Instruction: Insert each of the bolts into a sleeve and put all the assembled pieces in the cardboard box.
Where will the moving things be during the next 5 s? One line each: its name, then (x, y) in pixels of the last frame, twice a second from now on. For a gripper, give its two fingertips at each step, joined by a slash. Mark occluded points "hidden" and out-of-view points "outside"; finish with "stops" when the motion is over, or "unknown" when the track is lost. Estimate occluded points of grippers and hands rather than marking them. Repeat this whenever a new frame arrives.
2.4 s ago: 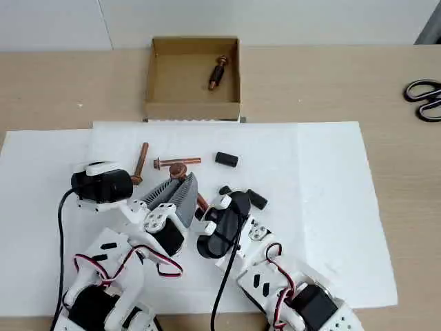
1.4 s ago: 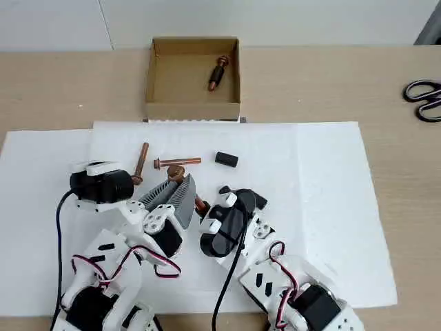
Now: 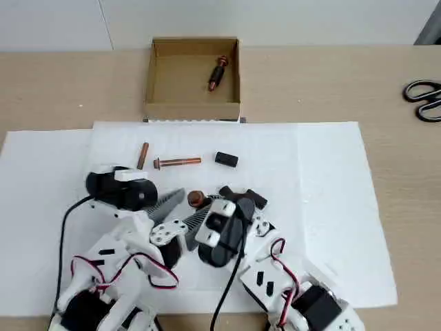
copper bolt: (205, 212) (214, 206) (238, 170) (230, 130) (214, 89) hidden hidden (206, 92) hidden (206, 92) (206, 92)
black sleeve: (207, 212) (215, 206) (238, 171) (230, 130) (214, 90) hidden hidden (205, 92) hidden (205, 92) (205, 92)
left gripper: (184, 188)/(215, 201) (147, 179)/(176, 184) (133, 181)/(142, 182) (134, 184)/(139, 185) (137, 188)/(142, 188) stops
right gripper: (202, 216)/(213, 205) (208, 207)/(220, 198) (230, 172)/(243, 165) (223, 132)/(236, 126) (207, 93)/(221, 87) (200, 80)/(215, 74) (199, 84)/(217, 77) (202, 94)/(219, 87) (203, 116)/(221, 109) (210, 154)/(229, 146) (216, 182)/(236, 173)

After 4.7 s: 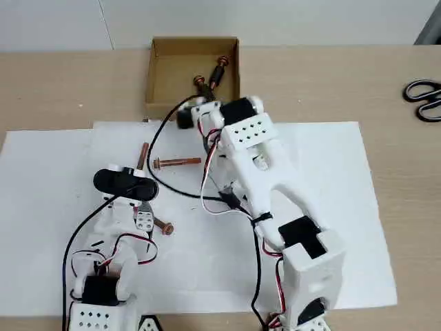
black sleeve: (229, 197) (229, 197) (229, 197) (229, 197) (230, 176) hidden (308, 200) (314, 204) (324, 208) stops
left gripper: (139, 189)/(143, 190) (139, 189)/(143, 190) (139, 189)/(143, 190) (139, 189)/(143, 190) (139, 189)/(143, 190) (135, 188)/(140, 189) (120, 184)/(125, 185) (113, 183)/(118, 185) (116, 190)/(120, 196) (127, 205)/(128, 215) (135, 210)/(134, 222)
right gripper: (214, 172)/(234, 163) (218, 189)/(238, 179) (219, 199)/(238, 190) (221, 199)/(236, 192) (223, 178)/(236, 171) (258, 152)/(272, 146) (290, 184)/(304, 180) (307, 206)/(322, 204) (317, 211)/(332, 208) stops

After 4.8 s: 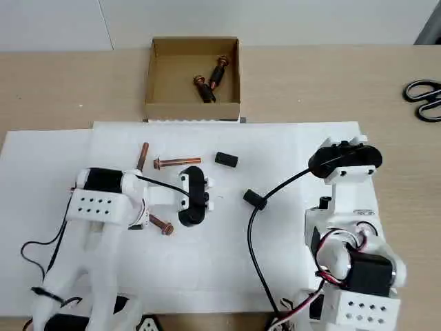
black sleeve: (325, 206) (325, 206) (325, 205) (325, 205) (325, 205) (325, 205) (325, 205) (325, 205) (327, 204) (314, 199) (283, 201)
copper bolt: (152, 219) (152, 219) (152, 219) (152, 219) (152, 219) (153, 218) (156, 213) (160, 208) (161, 159) (144, 145) (146, 159)
left gripper: (132, 210)/(132, 221) (138, 210)/(137, 224) (146, 210)/(143, 225) (146, 211)/(142, 227) (146, 210)/(142, 227) (154, 215)/(150, 227) (159, 210)/(154, 220) (163, 205)/(159, 213) (163, 154)/(165, 162) (145, 134)/(153, 137) (143, 145)/(154, 144)
right gripper: (318, 209)/(333, 207) (318, 209)/(333, 207) (317, 208)/(332, 206) (317, 208)/(332, 206) (317, 208)/(332, 206) (317, 208)/(332, 206) (317, 208)/(332, 206) (317, 208)/(332, 206) (319, 206)/(335, 204) (305, 200)/(321, 197) (273, 201)/(289, 196)

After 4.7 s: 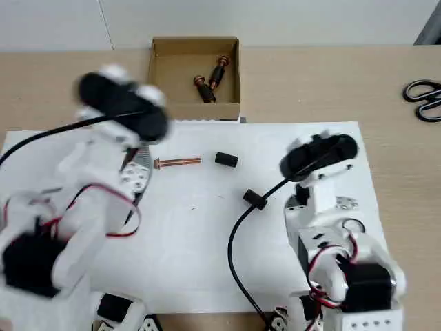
black sleeve: (304, 197) (268, 203) (233, 210) (216, 214) (212, 216) (214, 216) (215, 218) (220, 216) hidden hidden (230, 111)
copper bolt: (133, 150) (155, 166) (177, 182) (189, 190) (196, 195) (207, 208) (215, 218) (220, 216) hidden hidden (230, 110)
left gripper: (133, 134)/(144, 134) (149, 152)/(161, 150) (165, 169)/(178, 166) (175, 178)/(189, 174) (182, 181)/(195, 178) (194, 194)/(208, 194) (198, 204)/(216, 207) (177, 196)/(205, 207) (158, 188)/(183, 198) (142, 179)/(154, 182) (144, 179)/(151, 180)
right gripper: (294, 197)/(311, 193) (259, 205)/(275, 199) (223, 213)/(238, 204) (206, 217)/(221, 207) (202, 219)/(217, 208) (206, 219)/(220, 208) (208, 220)/(221, 209) (211, 218)/(226, 208) (220, 199)/(234, 190) (231, 167)/(244, 160) (223, 115)/(237, 108)

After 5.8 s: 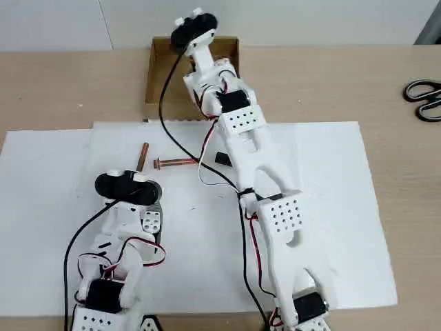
black sleeve: (197, 71) (180, 75) (161, 70) stops
copper bolt: (197, 70) (181, 72) (163, 68) stops
copper bolt with black sleeve: (218, 73) hidden (227, 75) stops
right gripper: (192, 77)/(205, 70) (190, 74)/(211, 66) (208, 94)/(227, 89) (210, 102)/(229, 96) (216, 130)/(236, 124) (223, 152)/(239, 142) (224, 160)/(236, 145) (223, 164)/(232, 149) (223, 163)/(230, 149) (223, 158)/(230, 145) (230, 154)/(238, 144)

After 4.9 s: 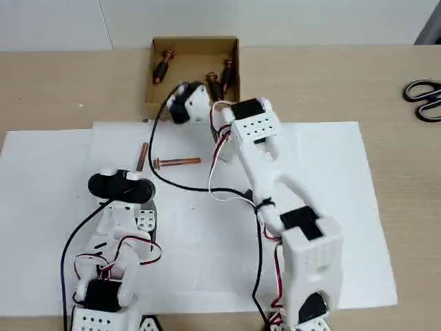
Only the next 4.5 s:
black sleeve: hidden (265, 157) (307, 184) (333, 221) hidden (356, 234) stops
left gripper: (141, 179)/(147, 180) (141, 179)/(147, 180) (138, 174)/(145, 175) (133, 149)/(145, 149) (128, 140)/(148, 145) (130, 152)/(150, 165) (136, 146)/(159, 148) (135, 160)/(155, 150) (135, 167)/(153, 157) (135, 167)/(152, 159)
right gripper: (223, 154)/(229, 141) (259, 157)/(274, 153) (301, 179)/(314, 185) (332, 216)/(344, 225) (348, 227)/(359, 237) (351, 228)/(362, 239) stops

